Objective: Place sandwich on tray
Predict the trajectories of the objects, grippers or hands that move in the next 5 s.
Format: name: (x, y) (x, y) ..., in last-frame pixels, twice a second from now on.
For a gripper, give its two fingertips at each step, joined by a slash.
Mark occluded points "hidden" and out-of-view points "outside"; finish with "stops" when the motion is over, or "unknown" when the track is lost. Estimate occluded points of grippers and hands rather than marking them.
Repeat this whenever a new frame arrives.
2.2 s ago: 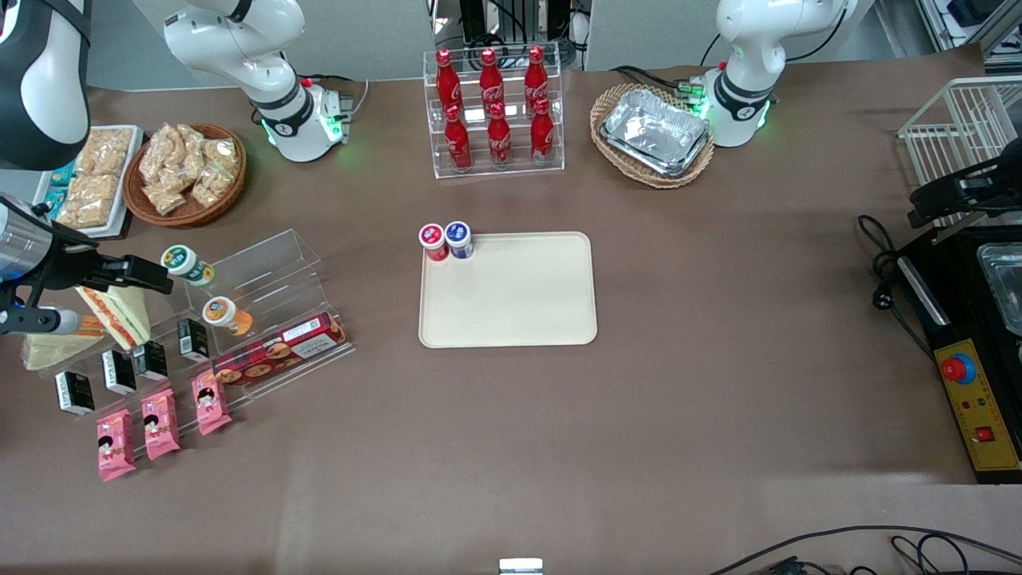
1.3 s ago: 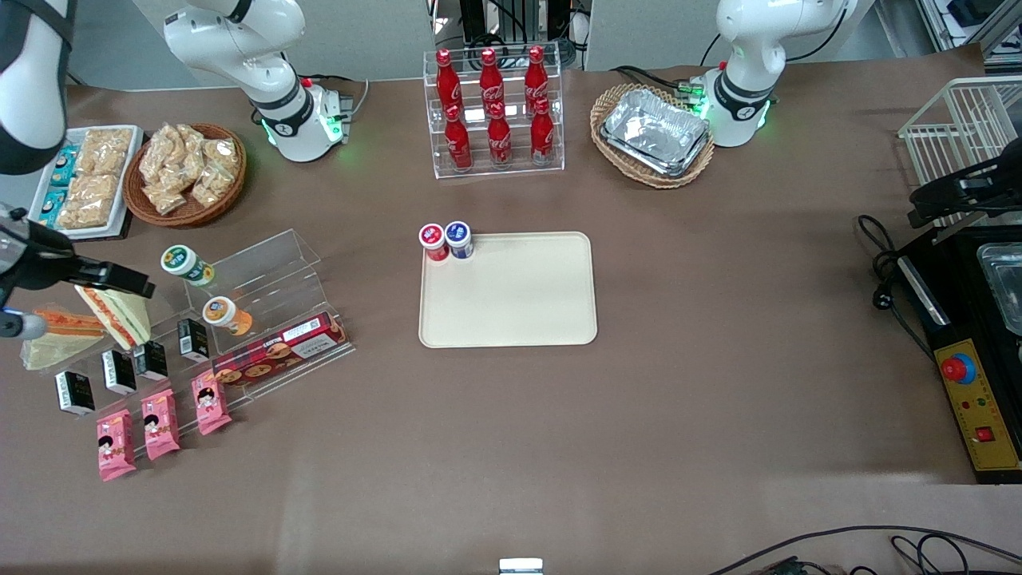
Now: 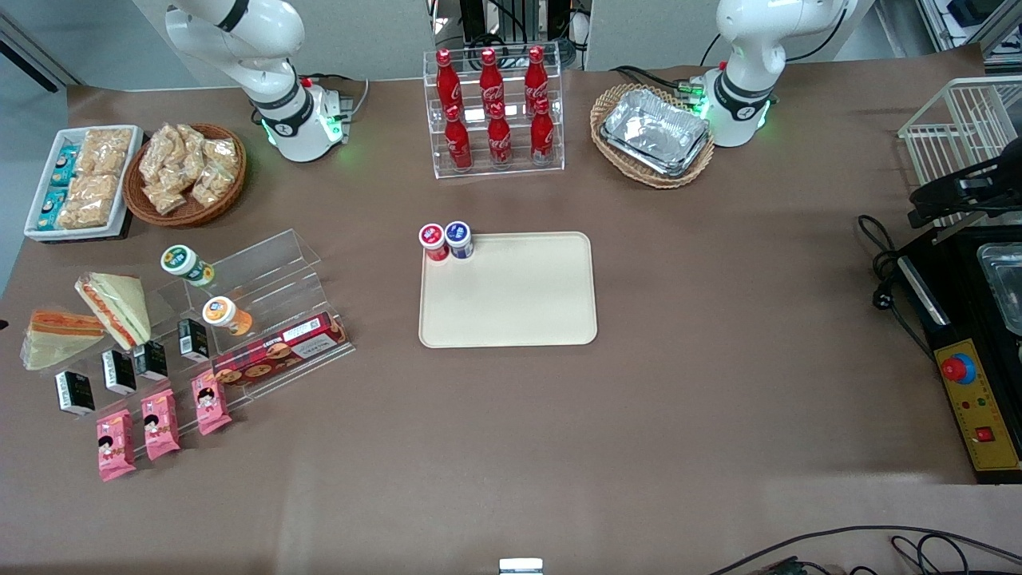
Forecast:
wrapped triangular sandwich: (59, 337) (59, 337) (59, 337) (59, 337) (59, 337) (59, 337) (60, 336) (56, 339) (32, 340) (33, 352) (112, 368)
gripper: outside/(3, 327) outside/(1, 346) (17, 306)/(33, 347) (37, 305)/(53, 345) (34, 298)/(48, 338) (31, 306)/(44, 346) (41, 315)/(52, 353) (46, 327)/(53, 345) (19, 328)/(29, 343) (7, 336)/(28, 343) (83, 359)/(107, 352)

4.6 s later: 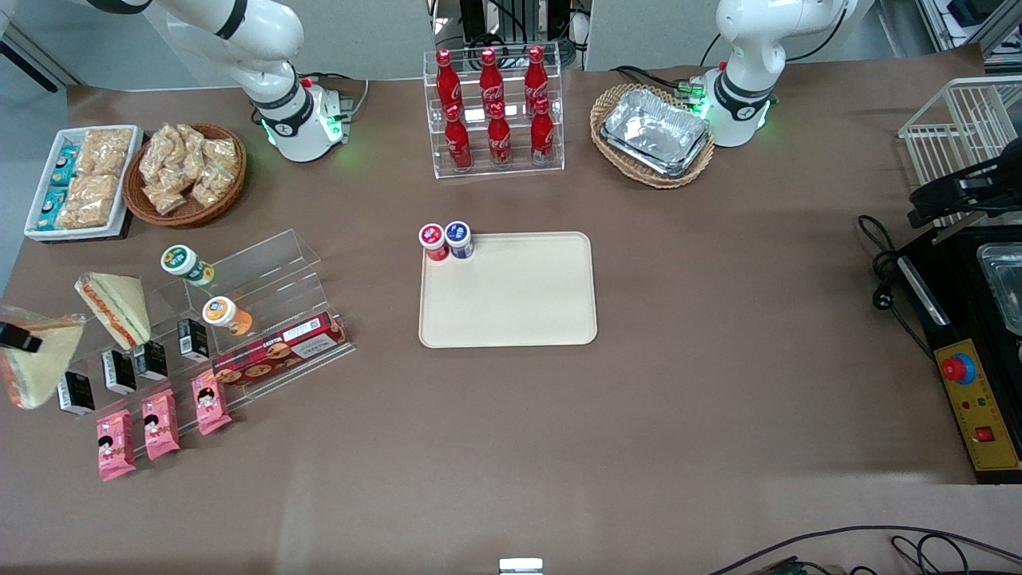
wrapped triangular sandwich: (37, 356) (136, 371) (253, 350) (370, 326) (444, 319) (480, 322) (501, 321) stops
gripper: (17, 342)/(39, 346) (112, 360)/(136, 349) (255, 342)/(273, 322) (357, 311)/(367, 288) (422, 316)/(426, 295) (470, 326)/(471, 306) (495, 323)/(494, 303) (499, 323)/(497, 301) (498, 332)/(498, 291) (436, 344)/(450, 298) (307, 339)/(345, 294)

